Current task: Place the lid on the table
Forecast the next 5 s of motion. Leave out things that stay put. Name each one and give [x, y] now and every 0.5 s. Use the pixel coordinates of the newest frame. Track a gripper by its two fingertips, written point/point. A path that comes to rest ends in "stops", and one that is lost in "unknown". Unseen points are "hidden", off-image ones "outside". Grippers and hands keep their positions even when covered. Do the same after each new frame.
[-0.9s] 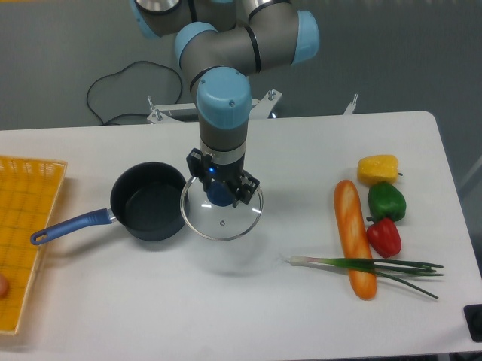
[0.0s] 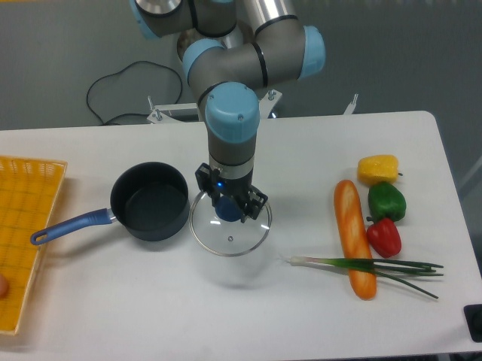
glass lid with blue knob: [230, 222] [239, 232] [241, 242] [239, 249] [237, 252] [235, 256] [233, 259] [232, 261] [232, 263] stops
gripper: [238, 216]/[224, 208] [248, 227]/[233, 218] [250, 238]/[236, 229] [246, 247]/[232, 238] [244, 248]/[231, 240] [242, 252]/[229, 243] [241, 256]/[227, 247] [240, 257]/[227, 248] [239, 259]/[226, 250] stops

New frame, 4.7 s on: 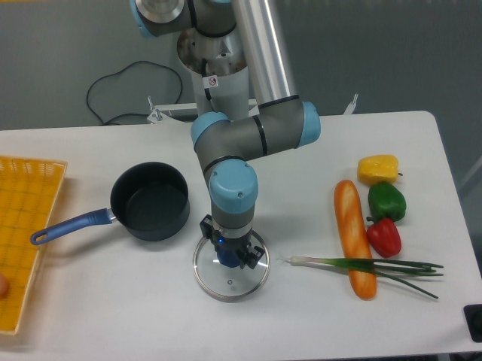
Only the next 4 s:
gripper: [238, 261]/[225, 253] [238, 262]/[225, 253] [238, 262]/[224, 252] [239, 262]/[223, 252] [239, 263]/[223, 252] [243, 266]/[220, 250] [248, 268]/[216, 246] [247, 262]/[215, 240] [257, 253]/[225, 230]

